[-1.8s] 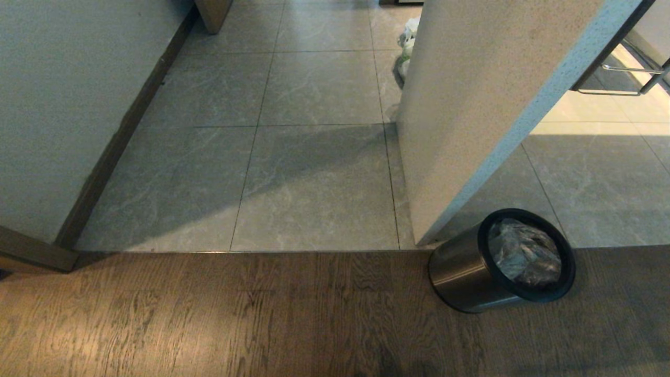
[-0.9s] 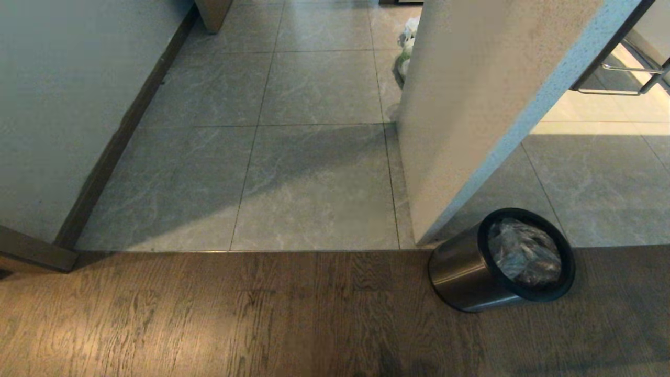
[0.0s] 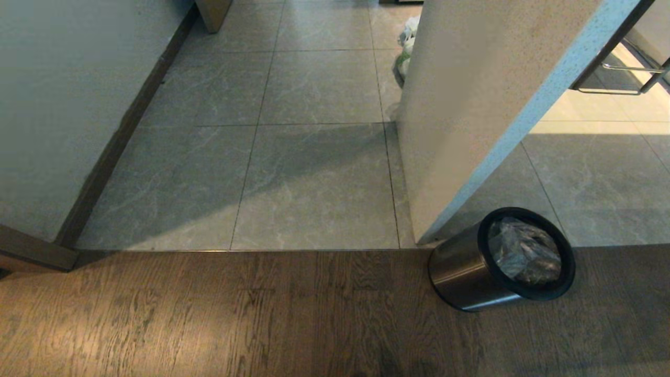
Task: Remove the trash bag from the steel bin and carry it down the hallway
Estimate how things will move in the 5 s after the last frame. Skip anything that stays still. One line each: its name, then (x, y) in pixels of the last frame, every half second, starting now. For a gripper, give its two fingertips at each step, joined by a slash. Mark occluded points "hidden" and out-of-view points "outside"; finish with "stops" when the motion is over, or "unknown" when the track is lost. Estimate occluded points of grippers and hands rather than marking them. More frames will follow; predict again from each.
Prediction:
steel bin outer sleeve with black rim: (500, 261) (500, 261) (500, 261) (500, 261) (500, 261) (500, 261) (500, 261) (500, 264) (502, 268) (509, 272) (518, 270)
steel inner bin with black base: (494, 263) (494, 263) (494, 263) (494, 263) (494, 263) (494, 263) (494, 263) (493, 266) (492, 271) (491, 277) (490, 278)
clear plastic trash bag: (517, 256) (517, 256) (517, 256) (517, 256) (517, 256) (517, 256) (517, 256) (516, 260) (513, 268) (509, 274) (508, 274)
robot's right gripper: outside (581, 248)/(583, 248) (504, 252)/(523, 257) (488, 253)/(518, 262) (475, 250)/(506, 260) (464, 250)/(495, 259) (462, 248)/(486, 254) (469, 254)/(476, 256) (477, 262)/(485, 263) (486, 260)/(494, 261) (494, 257)/(502, 258)

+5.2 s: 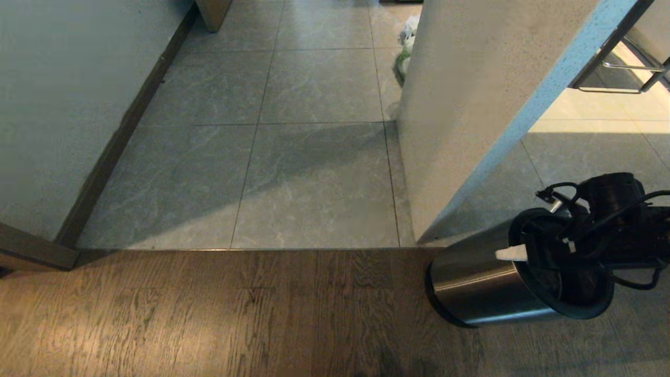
steel bin outer sleeve with black rim: (521, 269) (536, 263) (556, 260) (574, 257) (592, 246) (603, 236) (606, 230) (615, 221) (626, 202) (647, 202) (662, 212)
robot's right gripper: (498, 254)/(506, 256) (513, 246)/(521, 247) (537, 240)/(546, 241) (564, 237)/(573, 238) (601, 212)/(610, 213) (630, 188)/(640, 190) (645, 181)/(655, 184) (661, 165)/outside outside outside outside

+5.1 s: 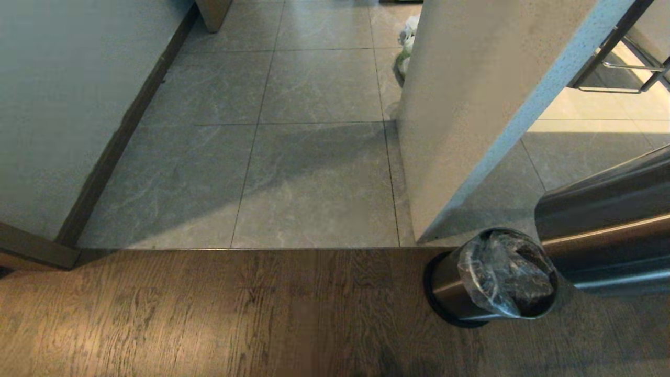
steel bin outer sleeve with black rim: (664, 214) (666, 232) (667, 253) (668, 276) (669, 295) (668, 314) (666, 324) (664, 329) (662, 332) (660, 335) (660, 338)

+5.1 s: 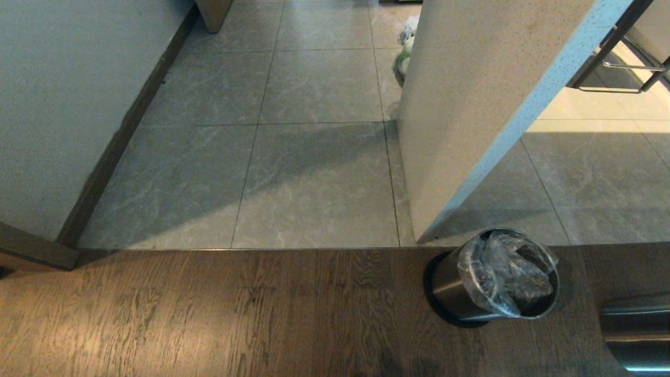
robot's right gripper: outside outside (629, 232)/(630, 233) (587, 252)/(588, 253) (566, 264)/(580, 259) (558, 271)/(576, 259) (547, 274)/(566, 262) (536, 270)/(553, 258) (532, 267)/(548, 256) stops

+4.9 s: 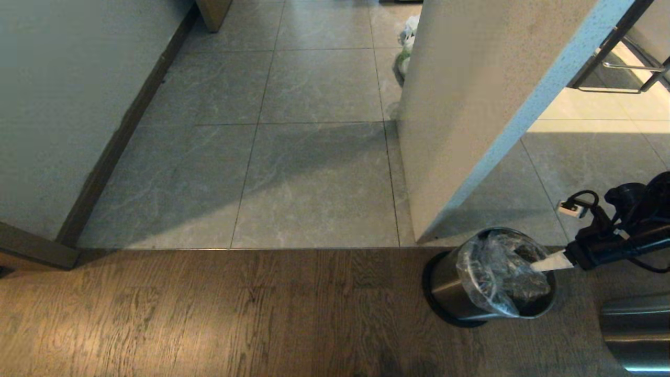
robot's right gripper: (534, 269)/(551, 258) (525, 266)/(541, 253) (511, 265)/(527, 251) (502, 268)/(516, 252) (492, 274)/(505, 260) (486, 275)/(499, 260) (486, 273)/(501, 261) (485, 272)/(499, 262) (484, 276)/(499, 264) (478, 274)/(494, 262) (480, 271)/(490, 263)

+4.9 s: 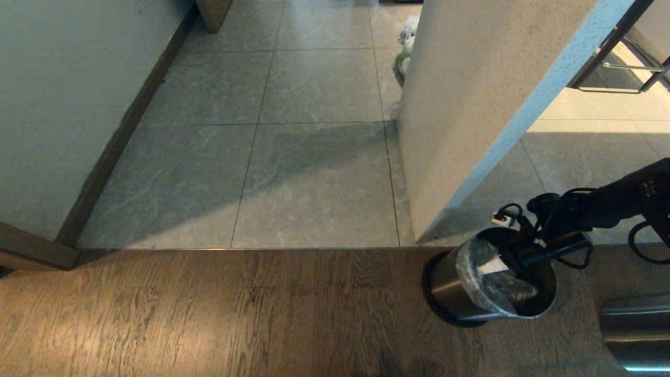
clear plastic trash bag: (493, 279) (496, 276) (499, 273) (503, 270) (507, 270) (505, 271) (504, 272) (502, 273) (501, 275) stops
robot's right gripper: (479, 272)/(491, 263) (486, 266)/(487, 266) (493, 259)/(494, 259) (523, 252)/(524, 251) (536, 254)/(537, 254) (524, 241)/(525, 241) (515, 249)/(521, 243) (500, 260)/(512, 247) (491, 265)/(506, 248) (490, 272)/(506, 253) (485, 279)/(501, 259)

